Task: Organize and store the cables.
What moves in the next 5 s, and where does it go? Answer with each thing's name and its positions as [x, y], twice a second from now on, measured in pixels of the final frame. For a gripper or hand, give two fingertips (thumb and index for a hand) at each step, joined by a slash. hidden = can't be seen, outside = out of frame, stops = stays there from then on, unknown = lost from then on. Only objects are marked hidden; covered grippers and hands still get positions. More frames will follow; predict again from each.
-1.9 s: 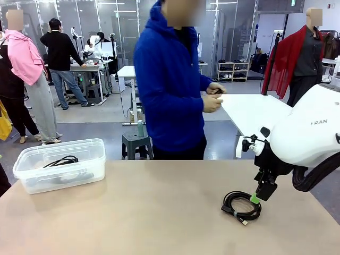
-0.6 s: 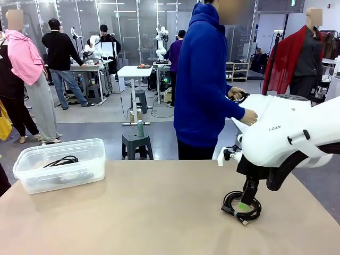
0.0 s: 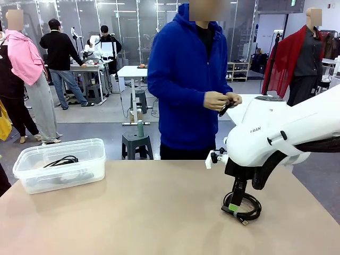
coiled black USB cable: [242, 207] [242, 207] [242, 207] [242, 207] [242, 207] [241, 207] [236, 206] [234, 205] [235, 201] [237, 186] [219, 178]
coiled black cable: [226, 105] [189, 110] [180, 111] [183, 108] [190, 110] [189, 110] [189, 111] [188, 110] stops
hand on the left: [226, 98]/[228, 101] [189, 97]/[191, 100] [176, 96]/[178, 97] [181, 97]/[183, 100] [191, 103]/[194, 107] [191, 104]/[194, 108] [191, 105]/[195, 108] [185, 109]/[193, 106] stops
hand on the right: [231, 98]/[233, 104] [189, 103]/[193, 106] [182, 106]/[180, 110] [186, 102]/[183, 107] [197, 103]/[194, 107] [197, 107]/[193, 111] [197, 107]/[193, 111] [197, 108]/[193, 110] [195, 102]/[192, 108] [192, 100]/[190, 106] [192, 103]/[189, 108]
robot's right gripper: [237, 193]/[233, 211] [238, 197]/[234, 215] [238, 205]/[233, 223] [240, 209]/[235, 226] [239, 215]/[235, 229] [237, 218]/[236, 223] [236, 218]/[235, 221] [235, 217]/[234, 221] [235, 217]/[234, 220] [240, 196]/[239, 200] [222, 191]/[221, 195]

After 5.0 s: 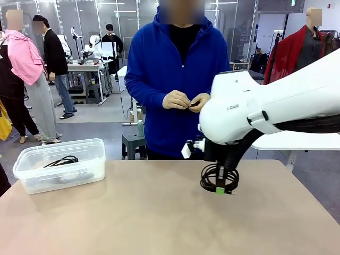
coiled black USB cable: [219, 178] [183, 182] [154, 186] [157, 192] [159, 200] [158, 204] stops
coiled black cable: [189, 108] hidden hidden hidden [190, 114] [191, 113] [192, 112] [195, 113] [198, 115] [203, 119] [211, 130]
hand on the left: [186, 107]/[191, 105] outside [184, 103]/[188, 105] [187, 105]/[191, 107] [188, 108]/[192, 110] [189, 106]/[192, 110] [190, 104]/[192, 108] [190, 107]/[192, 112] [190, 110]/[191, 116] [191, 116]/[191, 122] [192, 126]/[192, 132]
hand on the right: [192, 103]/[189, 108] outside outside [192, 105]/[191, 109] [192, 107]/[191, 111] [193, 105]/[192, 109] [194, 103]/[193, 106] [197, 105]/[196, 109] [200, 107]/[199, 111] [205, 112]/[206, 117] [213, 122]/[216, 128]
robot's left gripper: outside outside outside outside outside outside outside outside [11, 157]/[10, 140] [51, 146]/[51, 128] [59, 146]/[59, 129]
robot's right gripper: [222, 191]/[221, 195] [186, 193]/[185, 197] [154, 196]/[152, 200] [154, 202]/[153, 205] [157, 212]/[155, 215] [159, 206]/[153, 221] [161, 202]/[154, 218] [163, 193]/[156, 212] [183, 176]/[176, 194] [219, 170]/[212, 189] [234, 168]/[227, 185]

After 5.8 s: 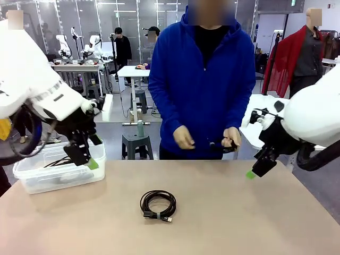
coiled black cable: [224, 146] [233, 162] [242, 178] [250, 191] stops
hand on the left: [193, 143]/[192, 148] [179, 147]/[177, 153] [165, 152]/[163, 158] [154, 156]/[150, 162] [152, 158]/[149, 163] outside outside [158, 145]/[156, 150] outside outside outside
hand on the right: [226, 139]/[233, 146] [225, 138]/[229, 147] [224, 137]/[226, 148] [220, 136]/[221, 146] [211, 136]/[213, 143] [210, 146]/[213, 152] [213, 154]/[215, 159] [218, 156]/[220, 161] [204, 156]/[207, 160] [194, 156]/[197, 160] [192, 156]/[195, 160]
robot's left gripper: [96, 166]/[101, 143] [105, 171]/[110, 148] [105, 171]/[110, 148] [124, 177]/[129, 155] [152, 189]/[157, 168] [158, 206]/[164, 186] [158, 213]/[163, 193] [159, 217]/[163, 198] [160, 226]/[164, 207] [159, 226]/[162, 207] [158, 228]/[159, 209]
robot's right gripper: [258, 159]/[249, 176] [268, 149]/[257, 164] [267, 149]/[257, 164] [294, 136]/[286, 152] [323, 129]/[318, 144] [322, 120]/[315, 134] stops

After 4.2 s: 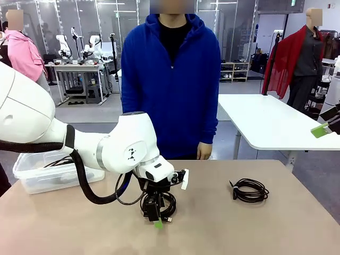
coiled black USB cable: [158, 205] [158, 205] [158, 205] [158, 205] [158, 205] [157, 203] [158, 194] [156, 189] [154, 185] [152, 181] [146, 175]
hand on the right: [198, 157]/[202, 160] [191, 155]/[194, 159] [193, 156]/[196, 160] [195, 157]/[199, 160] stops
robot's left gripper: [160, 225]/[163, 206] [160, 227]/[162, 208] [157, 228]/[159, 209] [158, 226]/[159, 211] [160, 218]/[160, 216] [160, 217]/[161, 214] [162, 208]/[162, 206] [154, 193]/[154, 190] [153, 192]/[154, 189] [153, 192]/[154, 190] [145, 188]/[146, 185]

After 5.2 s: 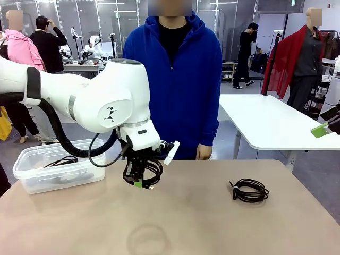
coiled black USB cable: [144, 173] [118, 159] [97, 154] [92, 155] [82, 151] [69, 145] [67, 140] [70, 145] [73, 149] [75, 153] [73, 158]
robot's left gripper: [140, 184]/[141, 181] [116, 170]/[118, 168] [90, 166]/[92, 163] [87, 167]/[89, 164] [87, 167]/[89, 164] [68, 157]/[69, 154] [67, 150]/[68, 148] [71, 148]/[72, 146] [76, 156]/[76, 154] [77, 161]/[77, 159] [76, 162]/[76, 157]

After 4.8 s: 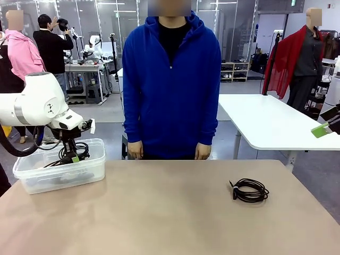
coiled black USB cable: [74, 154] [73, 164] stops
robot's left gripper: [76, 162]/[76, 158] [74, 161]/[75, 152] [72, 157]/[72, 144] [71, 157]/[72, 143] [71, 157]/[72, 143] [71, 157]/[72, 143] [71, 157]/[72, 143] [71, 150]/[72, 136] [55, 132]/[58, 118] [24, 125]/[19, 113] [21, 132]/[10, 120]
robot's right gripper: [323, 119]/[315, 133] [323, 119]/[315, 133] [323, 119]/[315, 133] [323, 119]/[315, 133] [323, 119]/[315, 133] [323, 119]/[315, 133] [323, 119]/[315, 133] outside/[330, 121] outside/[335, 116] outside/[329, 116] outside/[328, 114]

